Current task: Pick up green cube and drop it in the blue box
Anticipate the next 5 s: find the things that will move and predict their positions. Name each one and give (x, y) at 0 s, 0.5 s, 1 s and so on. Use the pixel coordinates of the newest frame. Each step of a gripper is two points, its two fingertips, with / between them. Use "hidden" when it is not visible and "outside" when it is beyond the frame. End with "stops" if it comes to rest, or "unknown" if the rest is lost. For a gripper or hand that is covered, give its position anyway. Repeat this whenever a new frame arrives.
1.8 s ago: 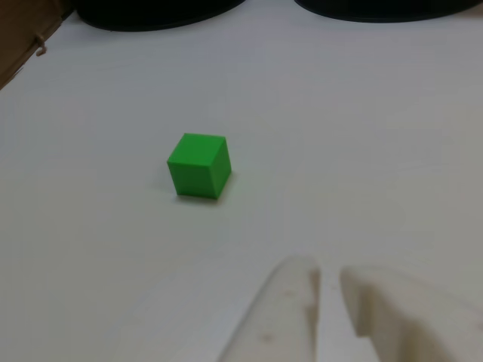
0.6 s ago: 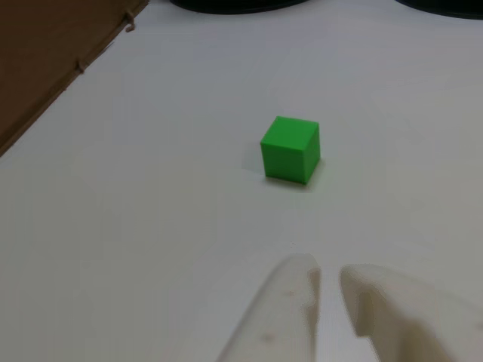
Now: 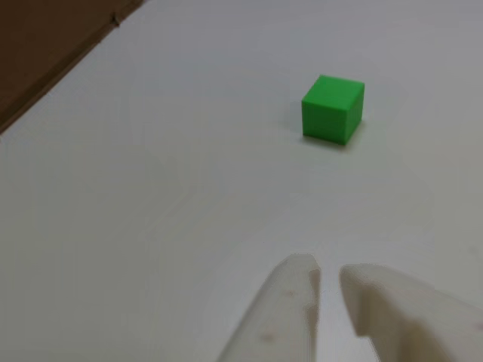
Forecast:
green cube: (333, 110) (336, 166) (340, 222) (352, 227) (357, 232) (351, 229) (343, 205) (333, 192) (309, 221) (286, 250) (349, 239)
white robot gripper: (308, 259)/(349, 270) (308, 259)/(349, 270) (308, 259)/(349, 270) (308, 259)/(349, 270) (308, 259)/(349, 270) (308, 259)/(349, 270) (308, 259)/(349, 270) (308, 259)/(360, 269) (308, 259)/(414, 267) (308, 259)/(469, 265) (308, 259)/(481, 265)

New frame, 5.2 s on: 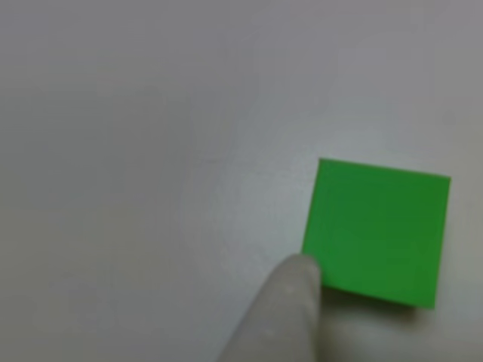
green cube: (374, 233) (386, 247) (454, 236) (460, 247) (461, 259) (431, 304) (409, 320) (410, 322) (418, 330) (420, 336) (420, 336)
white robot gripper: (308, 259)/(481, 265) (308, 259)/(481, 265) (308, 259)/(481, 265) (308, 259)/(481, 265) (308, 259)/(481, 265) (308, 259)/(481, 261) (308, 259)/(476, 259) (308, 259)/(469, 259) (308, 259)/(456, 259) stops

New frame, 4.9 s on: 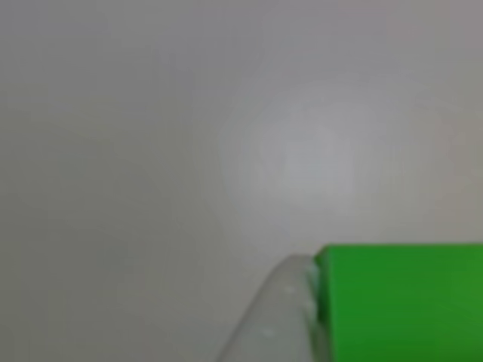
green cube: (420, 336) (420, 336) (420, 336) (420, 336) (420, 336) (420, 336) (420, 336) (420, 336) (420, 336) (375, 310) (344, 272)
white robot gripper: (308, 259)/(454, 259) (308, 259)/(454, 259) (308, 259)/(454, 259) (308, 259)/(454, 259) (308, 259)/(454, 259) (308, 259)/(454, 259) (308, 259)/(454, 259) (308, 259)/(454, 259) (308, 259)/(454, 259) (308, 259)/(471, 259) (308, 259)/(481, 263)

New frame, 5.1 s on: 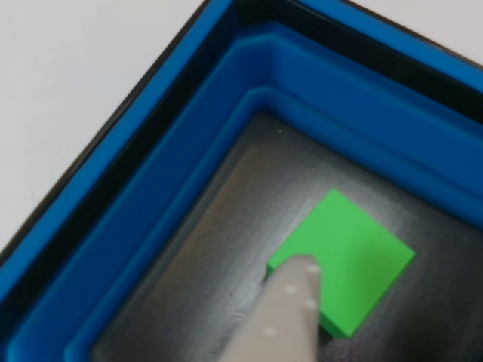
green cube: (340, 265) (301, 360) (300, 357) (382, 210) (404, 189) (427, 169) (445, 152) hidden hidden hidden hidden
white robot gripper: (308, 259)/(481, 264) (308, 259)/(481, 264) (308, 259)/(481, 264) (308, 259)/(481, 264) (308, 259)/(481, 264) (308, 259)/(481, 264) (308, 259)/(481, 264) (308, 259)/(481, 264) (308, 259)/(477, 264) (308, 259)/(445, 265) (308, 259)/(413, 266)

